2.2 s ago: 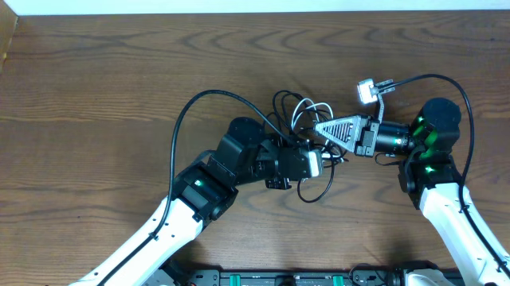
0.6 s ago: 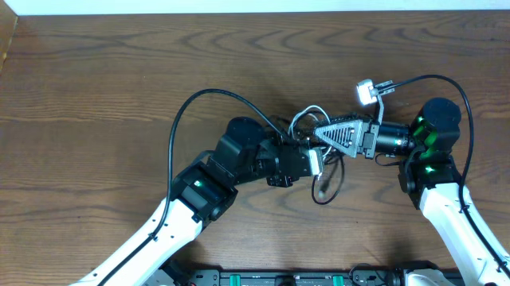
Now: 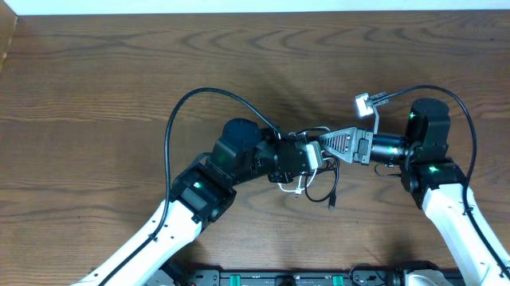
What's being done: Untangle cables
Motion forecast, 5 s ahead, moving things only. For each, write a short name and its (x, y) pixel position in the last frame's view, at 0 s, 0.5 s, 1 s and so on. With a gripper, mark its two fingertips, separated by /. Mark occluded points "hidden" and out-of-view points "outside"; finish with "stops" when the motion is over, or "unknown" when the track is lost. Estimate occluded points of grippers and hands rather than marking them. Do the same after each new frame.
white cable: (307, 161) (304, 162) (303, 161) (304, 157) (305, 149) (301, 147) (299, 152) (297, 156) (297, 159) stops
robot's left gripper: (317, 140)/(318, 142) (316, 138)/(317, 140) (321, 121)/(322, 123) (320, 117)/(321, 119) (310, 104)/(311, 106) (292, 115)/(293, 116) (282, 145)/(283, 147) (276, 135)/(289, 157) (273, 129)/(293, 164) (288, 122)/(305, 157) (295, 132)/(303, 150)
robot's right gripper: (315, 141)/(319, 140) (317, 140)/(325, 139) (316, 146)/(326, 147) (317, 145)/(330, 147) (325, 149)/(343, 154) (329, 149)/(349, 155) stops

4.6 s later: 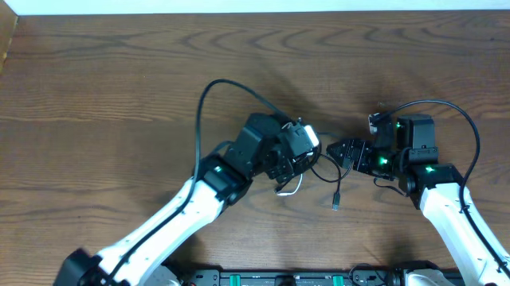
black cable: (312, 162) (312, 164) (313, 166) (314, 168) (315, 168) (315, 168) (315, 168) (314, 169) (315, 171) (315, 172) (314, 168)
white cable: (299, 160) (301, 159) (303, 158) (305, 156) (306, 156) (305, 156) (304, 156) (304, 156) (303, 156) (302, 151) (303, 140)
robot's left gripper: (290, 122)/(307, 156) (296, 134)/(302, 148) (299, 137)/(300, 138) (298, 129)/(299, 131) (298, 129)/(299, 130) (299, 126)/(300, 128) (299, 127)/(300, 128) (299, 127)/(300, 128) (299, 127)/(300, 128) (292, 127)/(300, 142) (283, 122)/(304, 158)
robot's right gripper: (328, 148)/(350, 155) (328, 149)/(351, 156) (328, 149)/(351, 156) (328, 149)/(351, 156) (317, 148)/(341, 140) (306, 148)/(326, 127) (297, 157)/(312, 141) (304, 150)/(311, 144) (301, 152)/(301, 152) (291, 146)/(291, 146) (290, 133)/(290, 133)

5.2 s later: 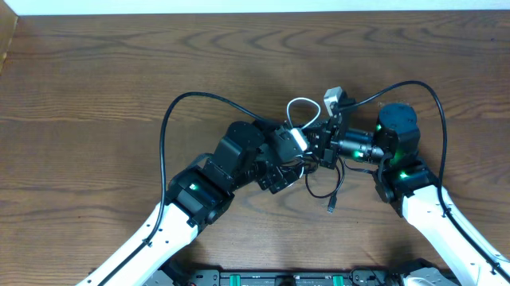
black cable: (314, 166) (319, 161) (320, 163) (320, 162) (322, 163) (324, 159) (324, 157) (324, 159) (323, 159) (317, 156) (314, 153)
white cable: (303, 135) (312, 129) (313, 132) (318, 135) (322, 138) (332, 137) (338, 145) (336, 153) (332, 155) (309, 147) (299, 146)
robot's left gripper: (282, 128)/(303, 164) (282, 134)/(302, 169) (283, 135)/(302, 170) (288, 128)/(308, 163) (299, 129)/(314, 160) (320, 151)/(325, 186) (321, 156)/(324, 190) (321, 156)/(324, 190) (321, 159)/(324, 187) (313, 153)/(318, 179) (306, 152)/(313, 177)
robot's right gripper: (290, 131)/(290, 131) (296, 124)/(296, 124) (302, 122)/(302, 122) (314, 119)/(314, 119) (311, 125)/(311, 125) (324, 121)/(324, 121) (328, 122)/(328, 122) (322, 128)/(322, 128) (322, 126)/(322, 126) (325, 131)/(330, 135) (324, 136)/(334, 141)

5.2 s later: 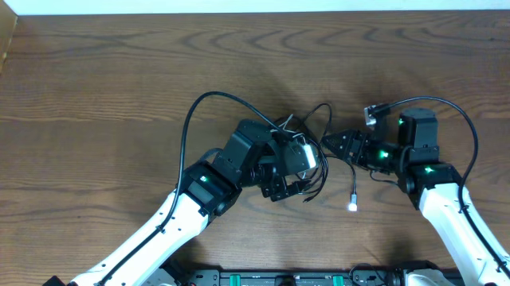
black cable: (313, 153) (309, 155) (305, 157) (301, 159) (293, 165) (297, 158) (302, 155) (308, 161) (316, 169) stops
white cable: (296, 146) (294, 148) (291, 149) (288, 151) (281, 150) (294, 137) (296, 137) (295, 149) (302, 163) stops
robot's left gripper: (298, 146)/(308, 181) (267, 132)/(291, 166) (235, 123)/(272, 141) (233, 123)/(271, 139) (242, 123)/(279, 140) (261, 114)/(296, 134) (259, 118)/(294, 139) stops
robot's right gripper: (323, 140)/(335, 147) (320, 147)/(338, 152) (302, 137)/(326, 130) (298, 142)/(315, 131) (303, 144)/(303, 144) (306, 136)/(306, 136) (310, 134)/(310, 134) (317, 128)/(317, 128) (322, 143)/(325, 140) (324, 142)/(336, 135) (319, 150)/(330, 141)

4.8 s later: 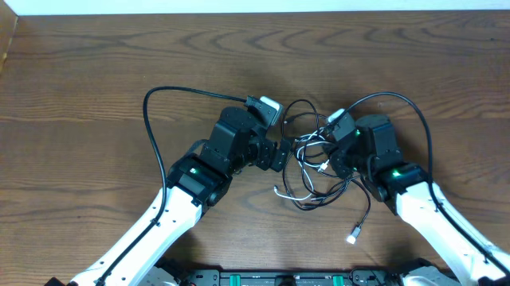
black cable: (317, 165) (315, 164) (314, 163) (314, 163) (314, 163) (314, 163) (314, 160) (311, 155) (309, 150) (305, 157) (302, 162)
white cable: (306, 164) (304, 161) (301, 157) (301, 157) (303, 157) (303, 157) (302, 152) (301, 141) (300, 130) (289, 139) (281, 148)
robot's left gripper: (259, 118)/(294, 139) (259, 119)/(293, 140) (259, 120)/(293, 140) (258, 122)/(292, 142) (245, 119)/(281, 136) (245, 119)/(281, 136) (246, 120)/(281, 137) (247, 121)/(281, 137) (254, 118)/(285, 140) (254, 101)/(282, 130) (260, 107)/(283, 139)
robot's right gripper: (323, 148)/(335, 139) (318, 147)/(323, 143) (317, 153)/(317, 153) (312, 148)/(312, 148) (313, 141)/(323, 132) (321, 146)/(337, 133) (324, 141)/(324, 141) (321, 126)/(321, 126) (313, 125)/(313, 125) (304, 134)/(304, 134) (302, 138)/(302, 138)

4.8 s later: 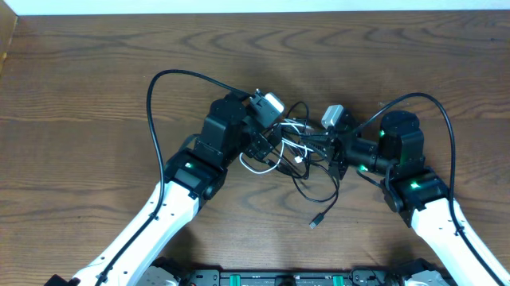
black cable: (303, 160) (301, 164) (296, 168) (300, 166) (300, 151) (305, 140) (318, 134) (313, 130) (294, 132) (279, 133) (289, 140)
white cable: (283, 145) (279, 152) (275, 160) (279, 162) (282, 150) (288, 143) (299, 138) (290, 131) (277, 129) (267, 128) (277, 136)
robot's left gripper: (251, 95)/(279, 125) (264, 116)/(285, 149) (274, 130)/(279, 139) (277, 133)/(278, 135) (273, 125)/(274, 127) (285, 128)/(286, 130) (293, 135)/(294, 138) (267, 113)/(268, 115) (258, 109)/(259, 110) (255, 109)/(257, 110) (272, 119)/(274, 121)
robot's right gripper: (303, 138)/(303, 138) (300, 143)/(300, 143) (296, 153)/(296, 153) (300, 149)/(300, 149) (305, 147)/(330, 123) (308, 144)/(329, 125) (326, 137)/(355, 127) (361, 130)/(393, 132) (356, 127)/(390, 131) (322, 129)/(346, 113) (311, 127)/(331, 103)

